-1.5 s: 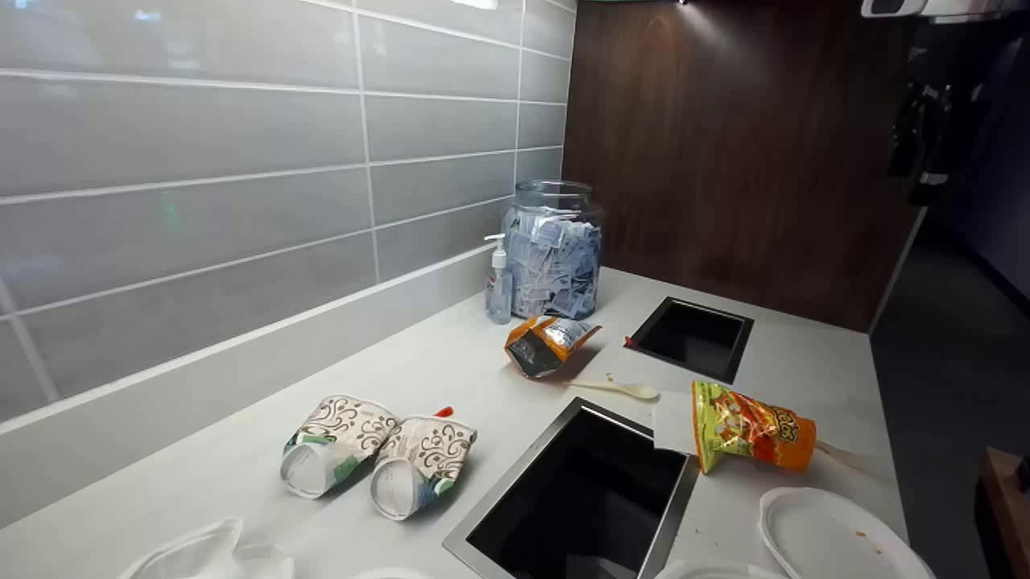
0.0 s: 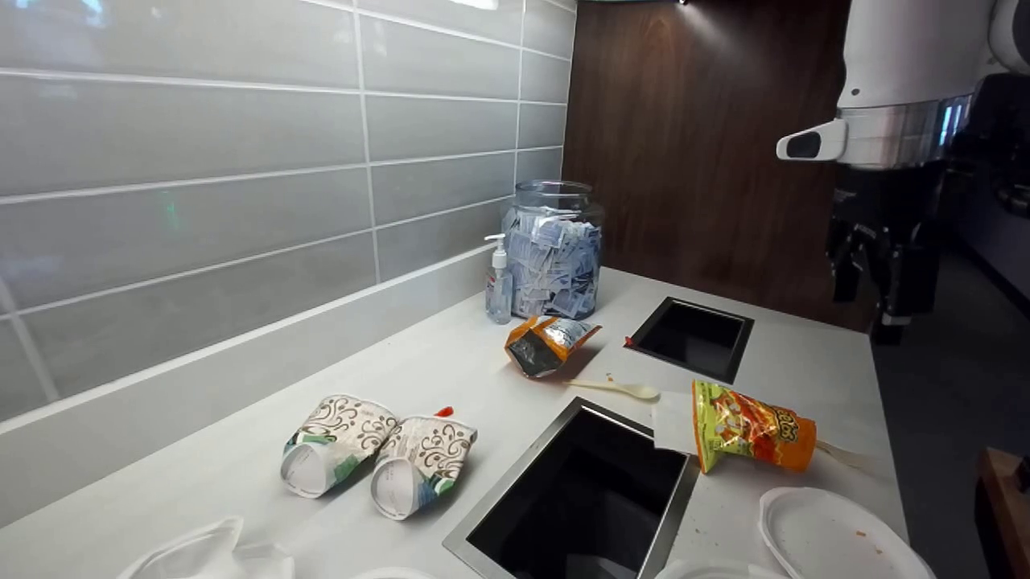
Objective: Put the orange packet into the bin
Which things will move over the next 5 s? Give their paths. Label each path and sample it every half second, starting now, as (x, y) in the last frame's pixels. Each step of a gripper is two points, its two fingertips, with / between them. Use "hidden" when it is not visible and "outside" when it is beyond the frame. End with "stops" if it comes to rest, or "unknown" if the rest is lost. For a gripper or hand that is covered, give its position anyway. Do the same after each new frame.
orange and green snack packet: (750, 428) (750, 428) (750, 428) (750, 428) (750, 428) (748, 427) (739, 420) (731, 399) (714, 383) (682, 377) (647, 383)
gripper: (842, 301)/(881, 341) (840, 298)/(879, 336) (790, 325)/(822, 370) (753, 353)/(780, 400) (748, 383)/(776, 431) (735, 388)/(759, 433) (726, 402)/(736, 424) (719, 394)/(719, 395) (714, 364)/(714, 364) (677, 367)/(677, 367) (614, 373)/(619, 384)

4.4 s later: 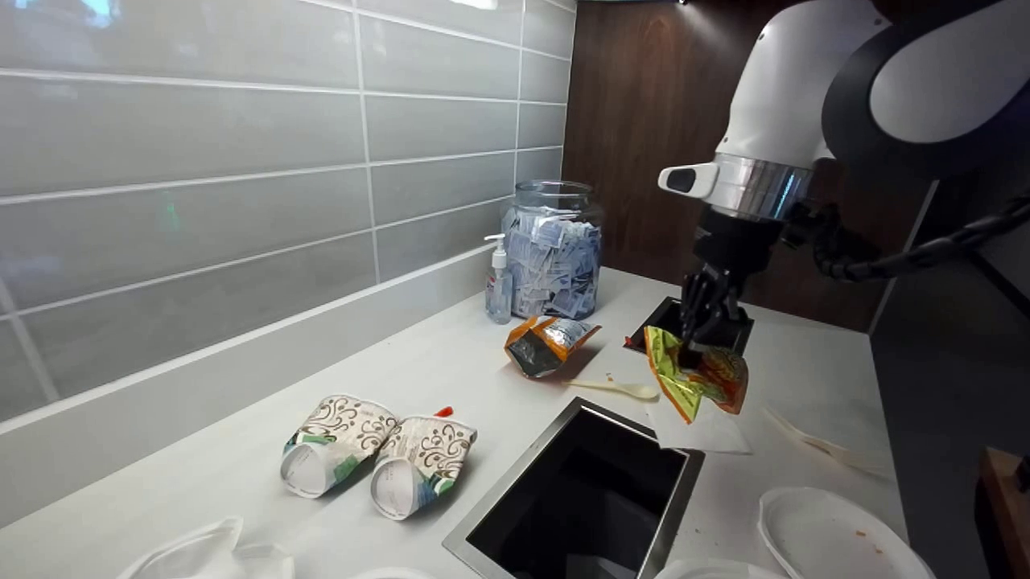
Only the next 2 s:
orange and green snack packet: (694, 375) (647, 383) hidden hidden hidden
gripper: (687, 365)/(687, 365) (626, 372)/(629, 378) (589, 365)/(595, 393) (625, 335)/(614, 370) (719, 295)/(712, 317)

